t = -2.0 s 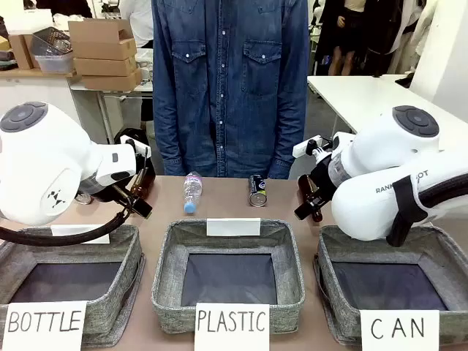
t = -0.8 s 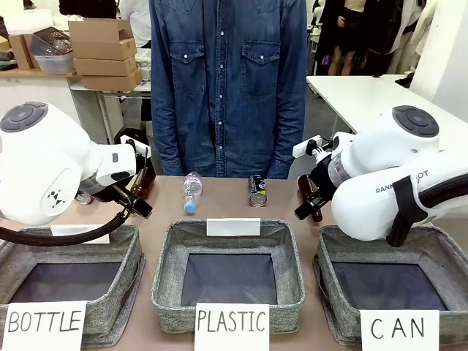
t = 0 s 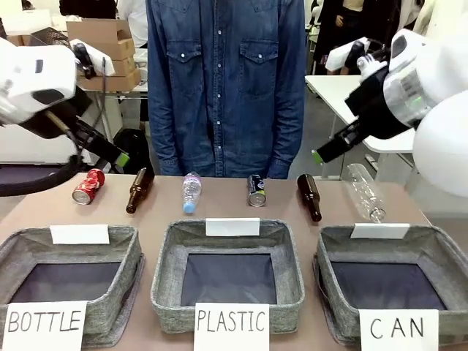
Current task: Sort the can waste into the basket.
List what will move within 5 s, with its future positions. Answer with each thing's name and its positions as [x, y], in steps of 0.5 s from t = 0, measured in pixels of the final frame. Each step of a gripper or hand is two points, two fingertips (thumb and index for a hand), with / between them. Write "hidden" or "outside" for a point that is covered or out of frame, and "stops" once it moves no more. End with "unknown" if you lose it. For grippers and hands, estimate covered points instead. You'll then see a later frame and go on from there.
brown glass bottle: [309, 196] [309, 196] [309, 196] [309, 196] [309, 197] [254, 127] [215, 38] [210, 29] [184, 37] [95, 206] [76, 271]
hand on the left: outside outside outside outside outside outside outside [197, 79]/[201, 99] [188, 26]/[180, 47] [112, 198]/[80, 219] [92, 253]/[61, 278]
hand on the right: outside outside outside [268, 162]/[271, 173] [288, 185]/[301, 192] [251, 120]/[249, 136] [222, 31]/[201, 49] [233, 48]/[212, 63] [238, 123]/[232, 134] [264, 169]/[267, 174] [268, 176]/[271, 180]
robot's left gripper: [123, 162]/[97, 140] [127, 153]/[113, 143] [18, 79]/[41, 106] [17, 79]/[38, 109] [13, 80]/[36, 110] [15, 80]/[36, 110] [27, 107]/[33, 131] [43, 125]/[37, 144] [32, 135]/[21, 152] outside outside
robot's right gripper: [346, 138]/[316, 157] [342, 133]/[317, 137] [411, 98]/[412, 64] [414, 111]/[413, 76] stops

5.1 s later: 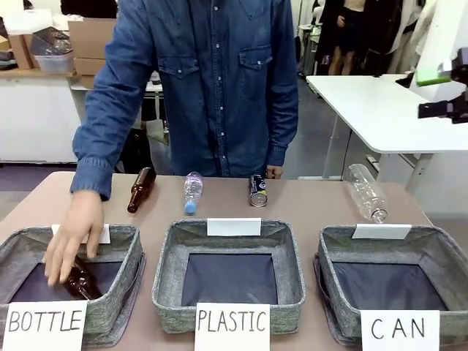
crushed red can: hidden [88, 186] [88, 186] [88, 186] [88, 186] [89, 186] [89, 187] [81, 182] [45, 161] [9, 140] [1, 131]
small plastic bottle with blue cap: [192, 192] [192, 192] [192, 192] [192, 192] [192, 192] [191, 192] [194, 169] [210, 72] [212, 57] [215, 42] [222, 172]
hand on the left: [91, 256]/[62, 282] [174, 180]/[163, 190] [173, 179]/[167, 186] [170, 183]/[164, 190] [185, 172]/[178, 180] [200, 166]/[190, 175] [201, 161]/[193, 173] [201, 61]/[221, 82] [201, 49]/[216, 65] [200, 36]/[212, 49] [228, 167]/[227, 184]
hand on the right: [267, 176]/[271, 180] [263, 179]/[268, 184] [257, 178]/[262, 184] [256, 178]/[262, 184] outside outside outside outside outside outside outside
robot's left gripper: outside [40, 151]/[19, 157] [47, 150]/[23, 154] [79, 160]/[58, 161] [93, 170]/[73, 169] [101, 180]/[81, 180] [94, 187]/[89, 187] [93, 188]/[90, 188] [87, 181]/[77, 181] [9, 143]/[4, 149] outside

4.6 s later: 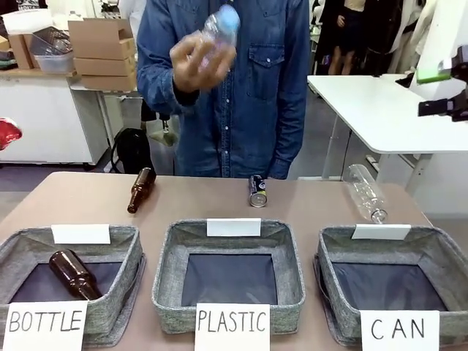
crushed red can: [1, 135] [1, 130] hidden hidden hidden [199, 162] [309, 169] [298, 161] [403, 205] [391, 251] [389, 270]
brown glass bottle: [140, 189] [140, 189] [140, 189] [140, 189] [140, 189] [140, 189] [140, 189] [140, 189] [140, 189] [140, 190] [181, 162]
small plastic bottle with blue cap: [215, 39] [224, 206] [223, 276] stops
hand on the left: [200, 34]/[211, 45] [234, 201]/[231, 219] [244, 275]/[234, 296] [240, 249]/[228, 267] outside outside outside outside [200, 162]/[197, 173] [166, 180]/[154, 185] [187, 149]/[177, 167]
robot's left gripper: outside outside outside outside outside [190, 173]/[196, 163] [311, 180]/[309, 167] [307, 174]/[305, 161] [407, 217]/[399, 203] [409, 216]/[397, 192] [415, 220]/[399, 189]
robot's right gripper: [416, 109]/[416, 75] [416, 109]/[416, 75] [415, 109]/[415, 74] [416, 109]/[415, 74] [420, 115]/[417, 81] outside outside outside stops

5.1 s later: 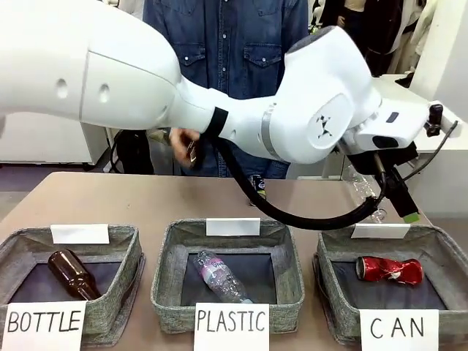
brown glass bottle: [195, 152] hidden [214, 31] [112, 181] [78, 231] [59, 257] [45, 278] stops
hand on the left: [199, 136]/[190, 159] [218, 56]/[224, 72] [201, 34]/[207, 31] [121, 176]/[111, 180] [119, 189]/[107, 197] [135, 169]/[126, 181] [148, 154]/[140, 167] outside outside outside outside
robot's left gripper: [414, 219]/[398, 188] [379, 187]/[374, 165] [169, 124]/[185, 113] [0, 134]/[1, 142] outside outside outside outside [14, 177]/[4, 215] outside outside
robot's right gripper: outside outside outside outside outside outside outside [466, 170]/[464, 123] outside outside outside

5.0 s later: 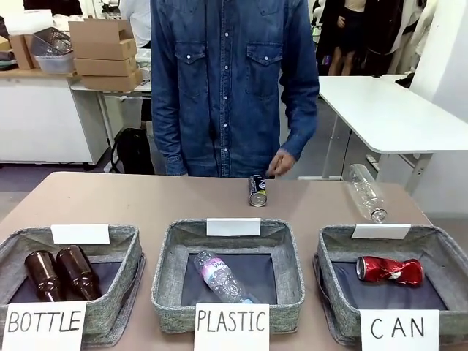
large clear plastic bottle: [365, 193] [367, 194] [345, 169] [287, 105] [230, 42] [237, 166] [242, 264] stops
hand on the right: [268, 171]/[271, 175] [319, 184]/[342, 186] [331, 166]/[356, 169] [285, 99]/[284, 111] [239, 33]/[213, 53] [236, 151]/[230, 166] [232, 243]/[244, 255] [241, 201]/[258, 211] [263, 159]/[273, 164] [260, 174]/[265, 178] outside
robot's right gripper: outside [429, 170]/[401, 159] [404, 145]/[374, 140] [450, 151]/[435, 132] [453, 167]/[430, 154] [429, 171]/[409, 160] [432, 165]/[408, 156] [412, 163]/[389, 151] [427, 154]/[404, 141] [325, 172]/[298, 165] [288, 177]/[262, 170]

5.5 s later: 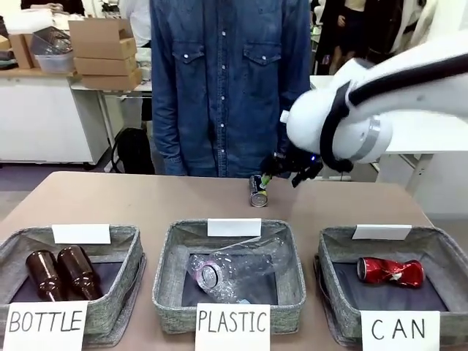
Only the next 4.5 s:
dark blue soda can: [257, 191] [257, 191] [257, 191] [258, 191] [259, 191] [263, 185] [303, 192] [334, 216] [344, 244] [354, 272]
robot's right gripper: [292, 184]/[264, 179] [282, 189]/[253, 187] [270, 197]/[243, 195] [268, 198]/[248, 197] [265, 199]/[250, 198] [265, 194]/[250, 194] [307, 195]/[290, 195] [403, 241]/[387, 241] [427, 254]/[405, 252] [427, 246]/[396, 242]

